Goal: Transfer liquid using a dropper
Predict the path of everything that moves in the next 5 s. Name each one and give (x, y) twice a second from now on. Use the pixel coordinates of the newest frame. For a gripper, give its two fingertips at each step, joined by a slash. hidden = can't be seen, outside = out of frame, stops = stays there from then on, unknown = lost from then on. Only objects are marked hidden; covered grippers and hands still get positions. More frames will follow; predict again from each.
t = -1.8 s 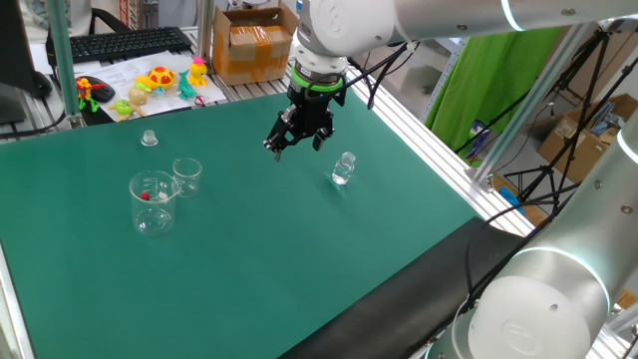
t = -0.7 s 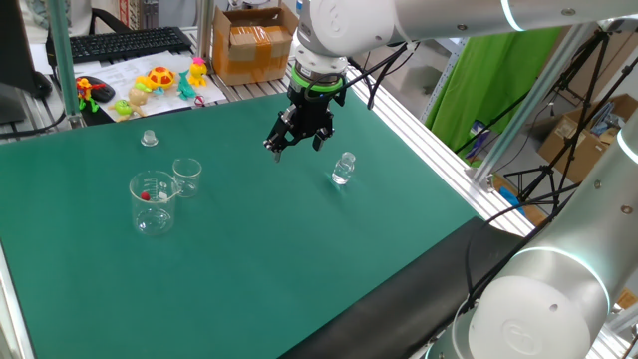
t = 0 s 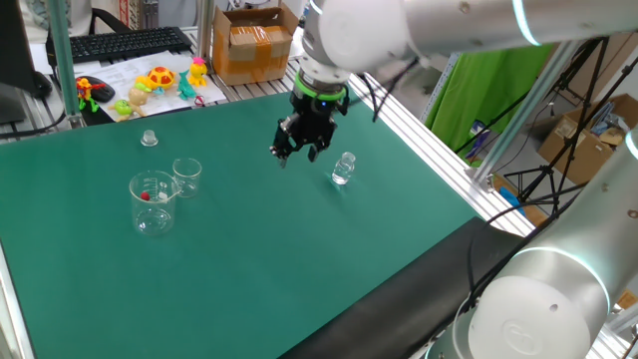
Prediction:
gripper: (282, 167)/(308, 163) (282, 171)/(286, 171) (272, 176)/(272, 176) (263, 184)/(263, 184) (262, 183)/(262, 183) (263, 182)/(263, 182) (262, 182)/(262, 182) (262, 182)/(262, 182) (255, 183)/(255, 183) (239, 199)/(239, 199) (210, 201)/(210, 201)

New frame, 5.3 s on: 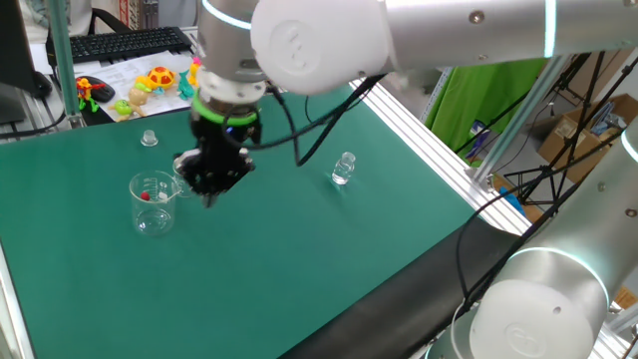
gripper: (199, 210)/(199, 210) (187, 238)/(187, 238) (181, 243)/(181, 243) (185, 244)/(185, 244) (188, 244)/(188, 244) (186, 244)/(186, 244) (184, 243)/(184, 243) (184, 241)/(184, 241) (164, 223)/(164, 223) (150, 206)/(152, 205) (134, 206)/(155, 201)

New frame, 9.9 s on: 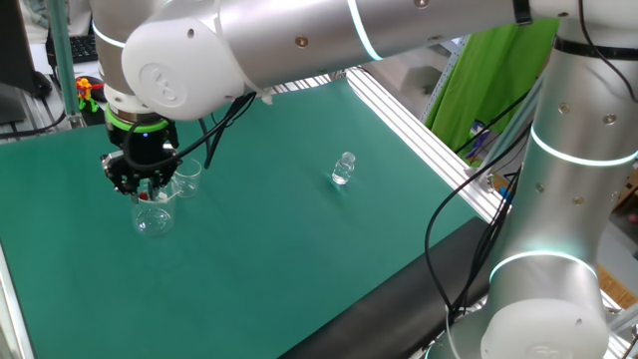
glass dropper with red bulb: (148, 203) (148, 203) (151, 198) (158, 185) (173, 169) (185, 145) (205, 130) (229, 131) (237, 133) stops
gripper: (136, 202)/(149, 200) (138, 202)/(147, 200) (142, 199)/(143, 199) (152, 187)/(153, 187) (171, 169)/(171, 169) (184, 145)/(185, 145) (202, 126)/(202, 126) (216, 120)/(217, 120) (240, 129)/(241, 129) stops

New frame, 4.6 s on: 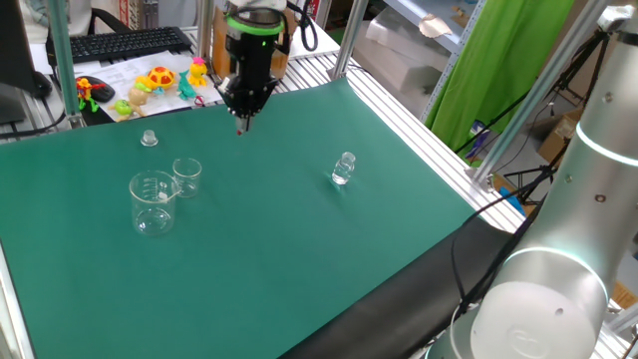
glass dropper with red bulb: (239, 136) (242, 134) (245, 133) (261, 131) (294, 126) (325, 122) (325, 119) (326, 119) (328, 115) (339, 110) (356, 114)
gripper: (241, 131)/(241, 131) (241, 132)/(242, 132) (242, 130)/(242, 130) (269, 124)/(269, 124) (308, 120)/(308, 120) (331, 117)/(331, 117) (331, 114)/(331, 114) (330, 114)/(331, 114) (332, 113)/(333, 113) (345, 101)/(346, 101) (366, 109)/(366, 108)

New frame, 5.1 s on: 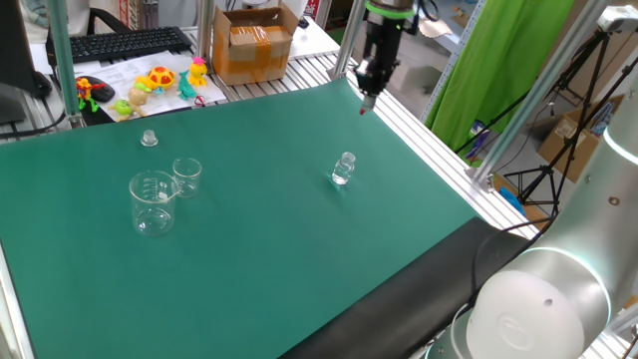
glass dropper with red bulb: (360, 115) (361, 123) (363, 132) (363, 139) (362, 144) (360, 144) (357, 145) stops
gripper: (369, 112)/(369, 112) (374, 120)/(374, 120) (374, 130)/(374, 130) (371, 135)/(372, 135) (369, 140)/(370, 140) (367, 140)/(367, 139) (367, 140)/(367, 140) (365, 141)/(368, 139) (359, 139)/(373, 131) (358, 139)/(375, 130) (362, 139)/(370, 134)

